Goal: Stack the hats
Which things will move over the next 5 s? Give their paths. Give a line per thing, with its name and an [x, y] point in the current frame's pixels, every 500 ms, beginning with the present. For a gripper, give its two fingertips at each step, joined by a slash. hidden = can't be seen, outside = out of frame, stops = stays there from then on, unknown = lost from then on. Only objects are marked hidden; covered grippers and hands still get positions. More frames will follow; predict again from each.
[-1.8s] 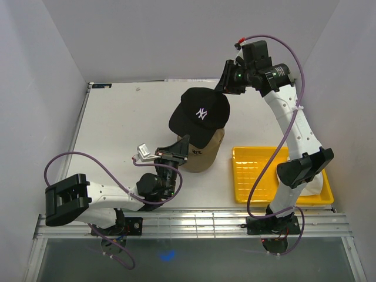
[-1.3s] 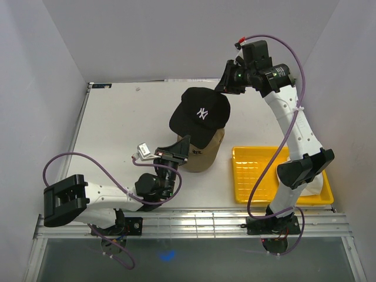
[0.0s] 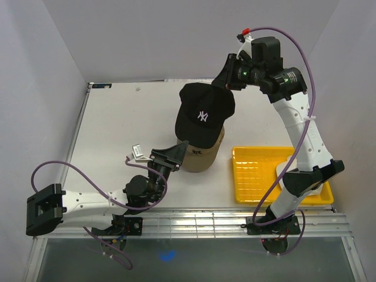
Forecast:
black NY cap: [203, 114] [205, 115] [203, 121] [202, 122] [201, 123] [201, 123] [201, 124] [200, 126] [199, 125] [197, 123] [199, 121]
robot's left gripper: [184, 143]/[187, 140] [185, 145]/[188, 141] [177, 143]/[181, 140] [176, 149]/[182, 144] [165, 144]/[177, 138] [167, 137]/[178, 133] [174, 143]/[182, 140] [179, 146]/[185, 144] [184, 147]/[185, 146] [185, 144]/[185, 144] [187, 138]/[187, 138]
robot's right gripper: [213, 83]/[216, 83] [210, 85]/[213, 85] [207, 92]/[209, 92] [205, 95]/[207, 95] [204, 95]/[206, 95] [205, 94]/[207, 94] [204, 96]/[206, 96] [203, 97]/[206, 96] [205, 96]/[207, 96] [207, 93]/[209, 93] [206, 90]/[218, 90]

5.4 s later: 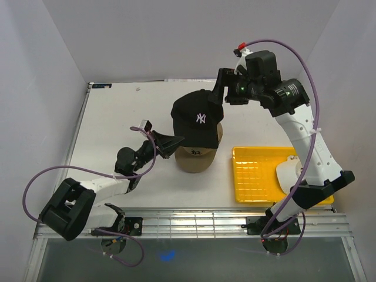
black NY cap: [197, 119] [198, 116] [199, 114] [200, 113] [200, 111] [201, 107] [203, 109] [202, 116] [200, 122] [199, 129] [198, 134]
robot's left gripper: [184, 137]/[184, 137] [186, 132]/[186, 132] [187, 131]/[187, 131] [188, 129]/[188, 129] [189, 128]/[189, 128] [187, 127]/[187, 127] [188, 129]/[188, 129] [188, 135]/[188, 135] [184, 139]/[184, 139] [183, 146]/[183, 146] [182, 155]/[182, 155]
robot's right gripper: [209, 98]/[225, 98] [217, 131]/[231, 133] [218, 135]/[223, 143] [219, 131]/[220, 141] [216, 131]/[217, 143] [219, 127]/[219, 129] [220, 130]/[220, 132] [218, 137]/[219, 138] [214, 145]/[215, 146] [213, 152]/[214, 153] [211, 160]/[212, 162]

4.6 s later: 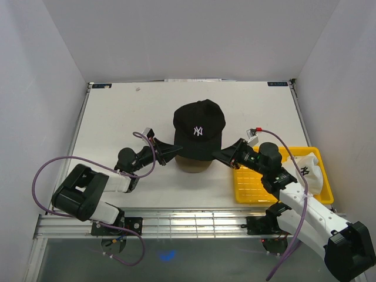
black NY cap: [199, 130] [198, 134] [197, 137] [197, 139] [197, 140] [197, 140] [197, 140] stops
robot's left gripper: [183, 147]/[183, 147] [182, 155]/[182, 155] [182, 158]/[182, 158] [181, 163]/[181, 163] [181, 163]/[181, 163] [181, 163]/[181, 163] [180, 166]/[180, 161] [178, 169]/[180, 163] [178, 167]/[179, 161] [178, 163]/[180, 157] [179, 155]/[180, 149]
robot's right gripper: [212, 154]/[213, 155] [211, 161]/[212, 162] [211, 164]/[212, 166] [211, 169]/[212, 170] [210, 169]/[211, 170] [209, 168]/[211, 169] [209, 167]/[210, 168] [208, 168]/[210, 169] [208, 167]/[210, 168] [211, 169]/[216, 171] [212, 160]/[220, 163]

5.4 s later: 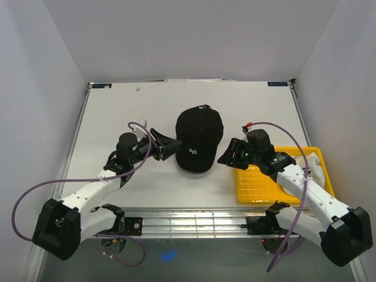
white NY cap: [301, 175] [301, 175] [301, 175] [301, 175] [299, 175] [295, 172] [290, 167] [276, 152] [263, 130] [248, 118] [236, 119]
robot's left gripper: [179, 148]/[181, 142] [188, 137]/[191, 133] [191, 149]/[195, 146] [189, 157]/[193, 154] [188, 162]/[192, 158] [188, 164]/[192, 161] [187, 165]/[191, 162] [189, 163]/[194, 160] [198, 146]/[203, 145] [217, 132]/[223, 131] [214, 120]/[221, 119]
robot's right gripper: [218, 160]/[226, 163] [259, 149]/[274, 156] [296, 151]/[311, 161] [304, 153]/[318, 163] [303, 158]/[316, 169] [302, 165]/[306, 169] [299, 154]/[299, 154] [285, 140]/[285, 140] [274, 118]/[274, 118] [256, 103]/[256, 103] [242, 105]/[243, 105]

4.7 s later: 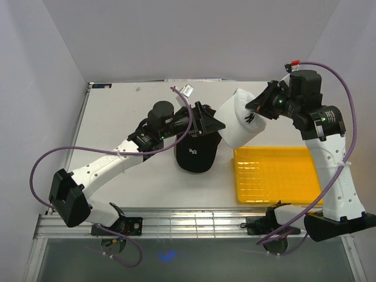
white NY cap: [240, 119] [233, 117] [226, 114] [223, 108] [211, 91] [196, 76] [195, 77] [199, 81] [203, 83] [206, 91] [205, 103]
robot's left gripper: [217, 126]/[225, 125] [212, 118]/[218, 117] [213, 123]/[216, 122] [212, 121]/[212, 121] [200, 98]/[200, 98] [186, 86]/[186, 86] [185, 92]/[185, 92] [190, 93]/[190, 93] [192, 95]/[192, 95] [193, 101]/[193, 101] [192, 116]/[192, 116]
robot's right gripper: [248, 105]/[248, 105] [238, 103]/[238, 103] [232, 101]/[232, 101] [224, 97]/[237, 101] [227, 88]/[242, 96] [219, 98]/[228, 111] [218, 95]/[223, 108] [217, 91]/[220, 105] [215, 95]/[218, 106] [217, 99]/[218, 102] [216, 116]/[217, 118]

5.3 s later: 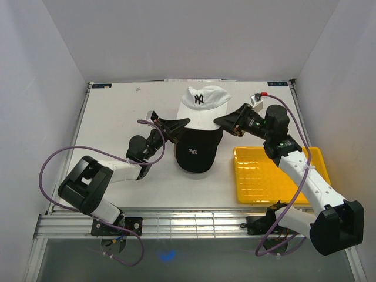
white NY cap: [203, 108] [200, 115] [198, 121] [197, 125] [197, 130] [199, 136] [199, 137] [199, 137] stops
robot's left gripper: [190, 120]/[190, 120] [187, 128]/[187, 128] [186, 136]/[186, 136] [185, 143]/[185, 143] [184, 151]/[184, 151] [185, 158]/[185, 158] [185, 159]/[185, 159] [185, 161]/[185, 161] [185, 163]/[185, 163] [185, 163]/[185, 163] [184, 169]/[185, 165]
robot's right gripper: [214, 120]/[215, 122] [210, 130]/[211, 131] [209, 139]/[210, 140] [209, 146]/[210, 147] [208, 153]/[209, 155] [209, 160]/[210, 162] [209, 162]/[210, 164] [209, 164]/[210, 166] [209, 165]/[211, 167] [209, 166]/[211, 167] [214, 164]/[217, 166]

